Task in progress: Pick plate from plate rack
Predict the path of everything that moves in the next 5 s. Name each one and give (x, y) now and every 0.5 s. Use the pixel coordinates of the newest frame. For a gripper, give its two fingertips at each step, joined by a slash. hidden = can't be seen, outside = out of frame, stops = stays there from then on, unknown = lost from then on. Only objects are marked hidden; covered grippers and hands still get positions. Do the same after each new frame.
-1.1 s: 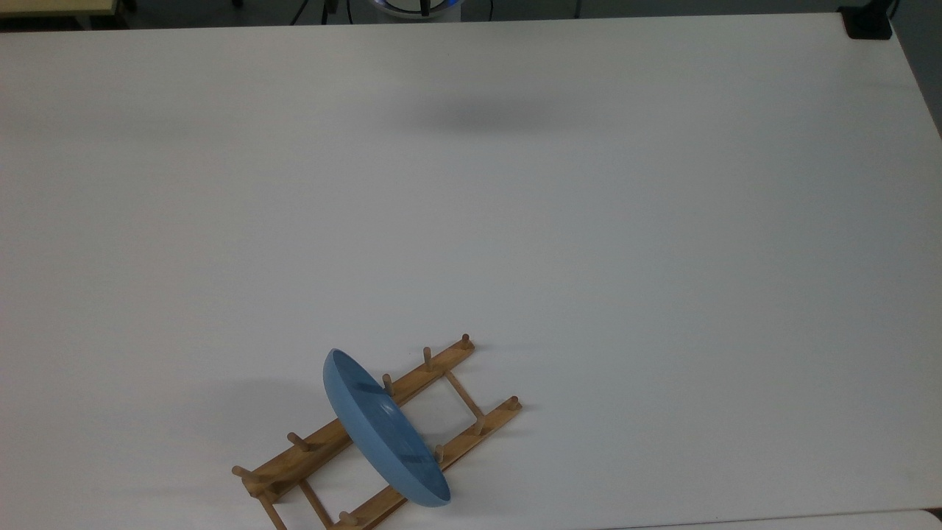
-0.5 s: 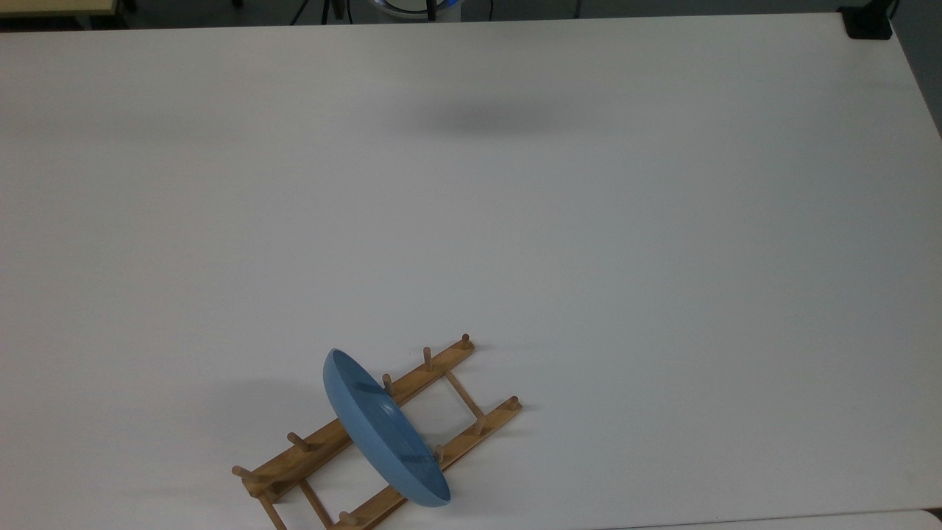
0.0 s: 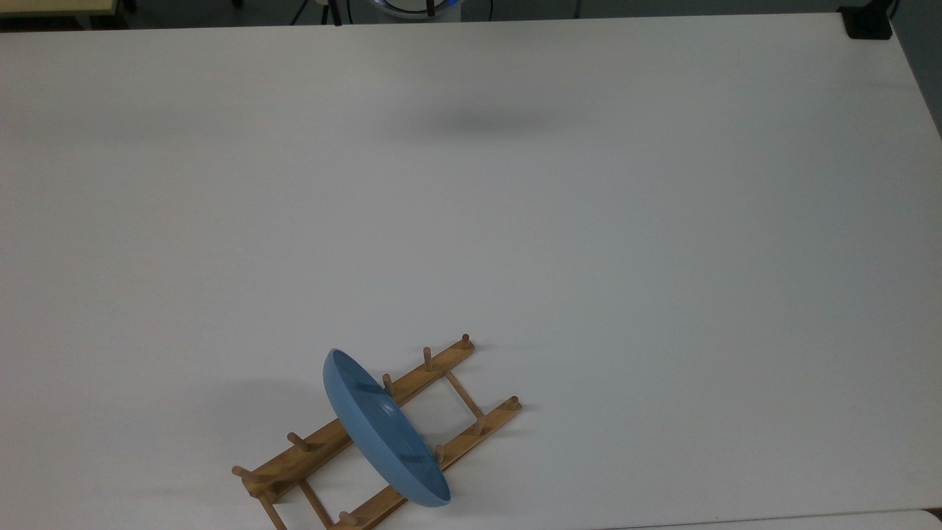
blue plate: (387, 428) (387, 428) (387, 428) (387, 428) (387, 428) (386, 432) (384, 438) (365, 401) (380, 273) (439, 111) (446, 97)
gripper: (344, 25)/(428, 16) (277, 97)/(362, 90) (199, 203)/(292, 209) (237, 287)/(325, 296) (289, 338)/(370, 348) (298, 370)/(368, 381) (325, 383)/(332, 385) (299, 367)/(307, 368) (287, 223)/(295, 225) (377, 47)/(384, 45) (383, 98)/(388, 96)

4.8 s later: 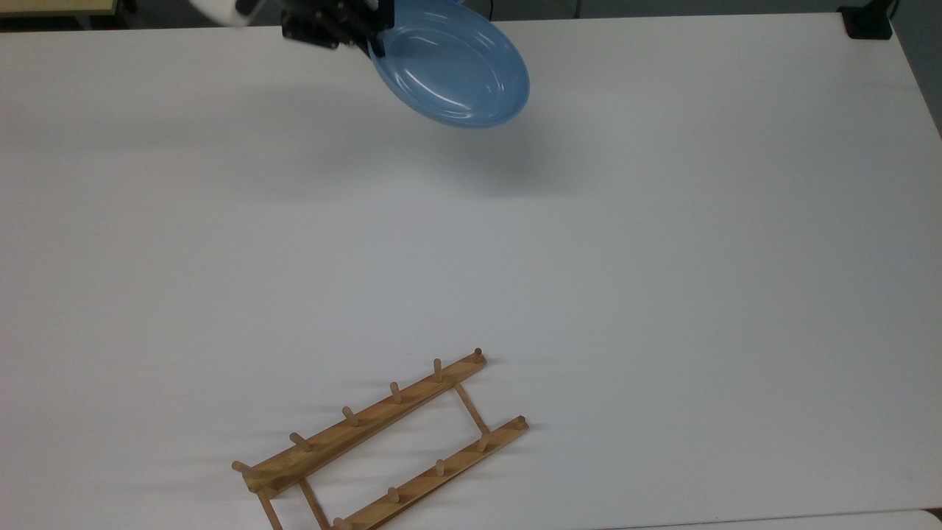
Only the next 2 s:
blue plate: (449, 62) (444, 132) (454, 165) (458, 175) (458, 175)
gripper: (382, 59)/(388, 57) (388, 133)/(393, 131) (409, 178)/(413, 177) (387, 188)/(422, 178) (348, 128)/(413, 121)

